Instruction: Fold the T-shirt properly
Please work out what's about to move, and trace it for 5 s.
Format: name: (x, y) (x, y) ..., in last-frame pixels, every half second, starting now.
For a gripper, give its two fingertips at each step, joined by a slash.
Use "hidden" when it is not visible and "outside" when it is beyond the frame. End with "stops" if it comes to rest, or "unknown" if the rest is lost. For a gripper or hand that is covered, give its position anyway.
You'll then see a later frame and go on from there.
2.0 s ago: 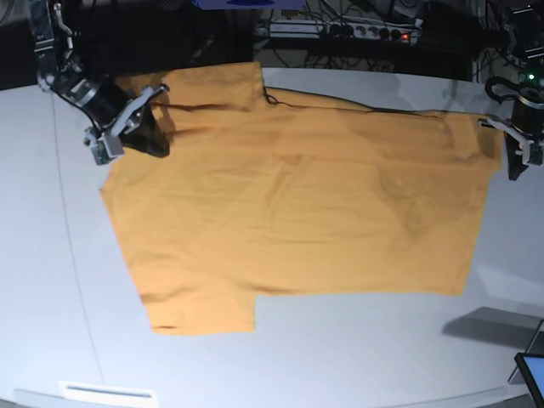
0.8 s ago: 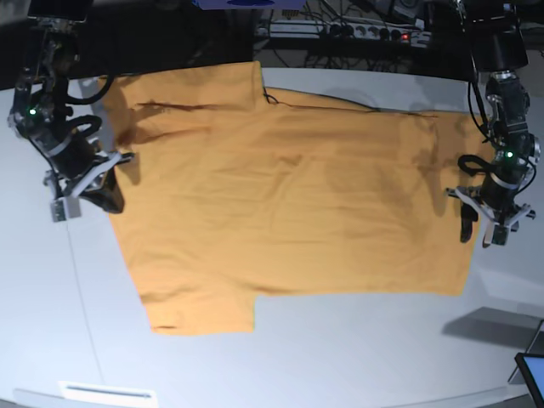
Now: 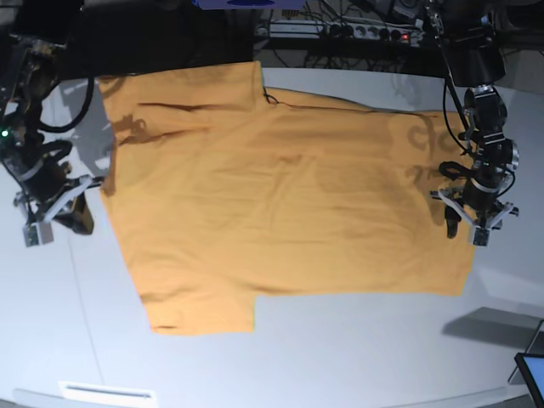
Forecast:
robot's left gripper: (467, 236)/(449, 233) (479, 242)/(460, 239) (489, 242)/(470, 240) (496, 241)/(478, 240) (494, 231)/(476, 229) (494, 227)/(476, 225) (495, 227)/(476, 226) (495, 227)/(477, 226) (495, 228)/(477, 226) (497, 241)/(479, 242) (510, 258)/(479, 268)
robot's right gripper: (88, 229)/(87, 229) (78, 251)/(66, 251) (102, 282)/(86, 282) (112, 277)/(75, 271) (130, 275)/(97, 272) (131, 270)/(99, 264) (153, 274)/(121, 268) (165, 274)/(134, 269) (163, 263)/(156, 262) (158, 260)/(157, 259) (157, 256)/(156, 256)

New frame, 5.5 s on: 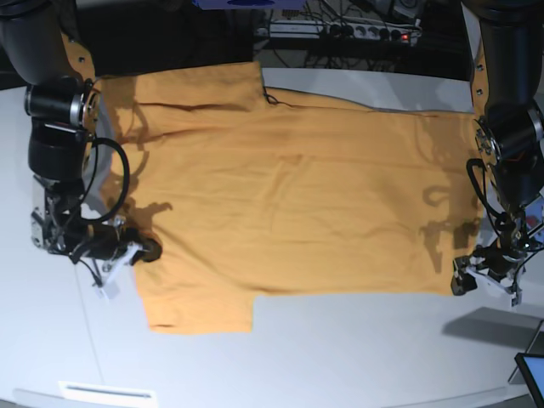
orange T-shirt: (281, 196) (280, 195) (280, 195) (280, 195) (279, 194) (279, 194) (279, 193) (280, 190) (280, 187) (282, 184) (283, 177)
robot's left gripper: (486, 283)/(455, 291) (482, 254)/(453, 264) (470, 265)/(440, 275) (460, 267)/(430, 276) (459, 263)/(428, 270) (448, 266)/(417, 268) (440, 266)/(424, 268) (444, 268)/(443, 268) (453, 261)/(452, 261) (463, 263)/(462, 263) (465, 254)/(463, 253)
robot's right gripper: (157, 254)/(156, 254) (149, 251)/(148, 251) (149, 251)/(148, 251) (149, 251)/(148, 251) (149, 250)/(148, 250) (149, 250)/(148, 250) (149, 250)/(148, 249) (148, 249)/(147, 248) (145, 248)/(144, 248) (138, 255)/(138, 255) (133, 248)/(133, 248)

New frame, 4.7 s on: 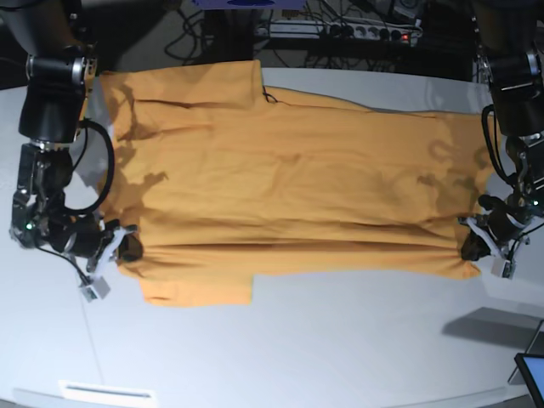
orange T-shirt: (282, 182) (283, 174) (282, 167) (281, 160) (280, 153) (280, 148) (282, 143) (285, 139) (292, 135) (298, 133) (300, 133)
robot's left gripper: (463, 256)/(462, 256) (470, 247)/(468, 246) (470, 228)/(468, 227) (473, 218)/(471, 217) (471, 209)/(470, 208) (469, 191)/(468, 190) (472, 177)/(471, 175) (475, 156)/(474, 154) (492, 150)/(491, 148) (507, 161)/(491, 134) (536, 194)/(509, 162)
robot's right gripper: (136, 256)/(136, 256) (134, 234)/(133, 234) (131, 228)/(130, 228) (133, 208)/(132, 208) (133, 195)/(132, 195) (135, 179)/(134, 179) (137, 157)/(136, 157) (149, 152)/(148, 152) (157, 143)/(143, 149) (152, 150)/(137, 152) (146, 160)/(131, 160)

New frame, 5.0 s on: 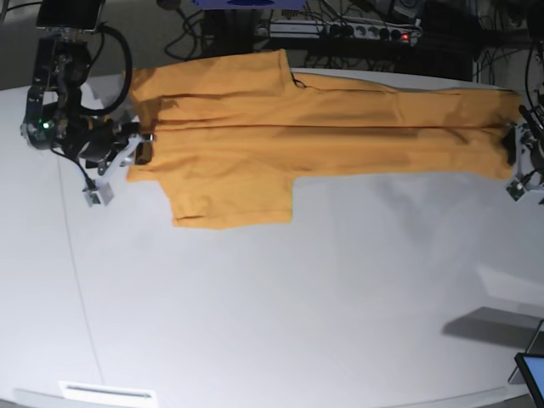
robot's left gripper: (540, 193)/(513, 161) (515, 184)/(486, 154) (498, 172)/(468, 143) (519, 176)/(488, 150) (520, 175)/(488, 150) (519, 171)/(488, 145) (520, 171)/(488, 145) (519, 172)/(487, 146) (519, 175)/(487, 149) stops
robot's right gripper: (146, 158)/(132, 159) (136, 184)/(120, 184) (158, 214)/(143, 218) (172, 208)/(159, 211) (179, 217)/(160, 220) (200, 221)/(183, 221) (198, 212)/(197, 212) (198, 210)/(197, 210) (190, 212)/(189, 212) (186, 193)/(185, 194) (202, 176)/(201, 176)

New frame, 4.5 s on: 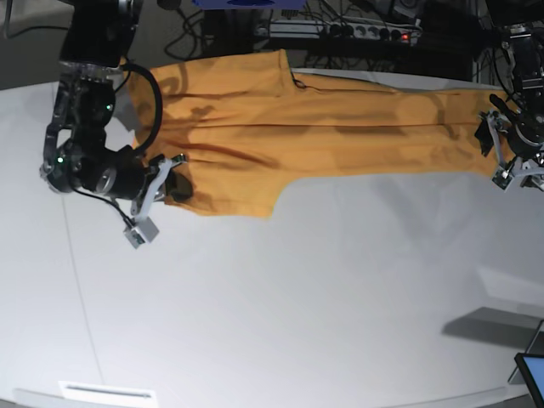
robot's left gripper: (519, 177)/(487, 152) (519, 177)/(487, 151) (519, 177)/(487, 152) (519, 177)/(487, 151) (519, 177)/(487, 151) (519, 177)/(487, 151) (519, 178)/(487, 152) (529, 199)/(491, 182) (507, 183)/(506, 183) (487, 158)/(487, 158) (491, 141)/(491, 141)
robot's right gripper: (186, 194)/(184, 194) (202, 176)/(201, 177) (206, 149)/(205, 150) (212, 123)/(211, 123) (210, 105)/(209, 106) (209, 123)/(208, 123) (193, 134)/(181, 129) (186, 163)/(180, 161) (206, 151)/(201, 152) (220, 146)/(214, 148) (197, 149)/(191, 150)

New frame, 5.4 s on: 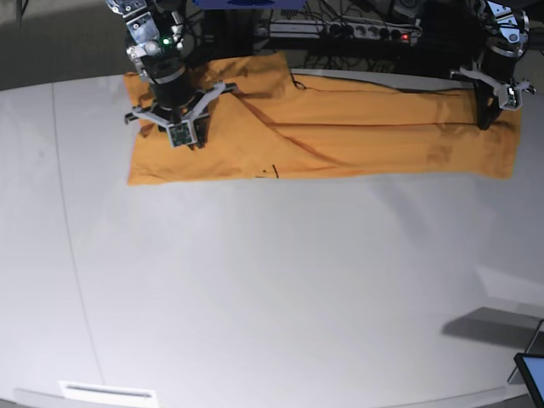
orange T-shirt: (309, 125) (305, 134) (281, 146) (250, 158) (243, 161) stops
robot's left gripper: (481, 126)/(481, 126) (465, 153)/(465, 153) (438, 166)/(437, 166) (401, 174)/(401, 174) (402, 180)/(402, 180) (439, 184)/(438, 184) (485, 192)/(477, 190) (525, 159)/(505, 158) (527, 153)/(507, 153) (514, 167)/(486, 164) (516, 161)/(487, 164)
robot's right gripper: (197, 141)/(191, 142) (184, 156)/(178, 157) (136, 174)/(131, 174) (100, 192)/(95, 192) (96, 194)/(91, 194) (96, 190)/(90, 190) (95, 209)/(84, 209) (105, 197)/(88, 198) (139, 189)/(138, 189) (139, 169)/(139, 169) (139, 169)/(139, 169)

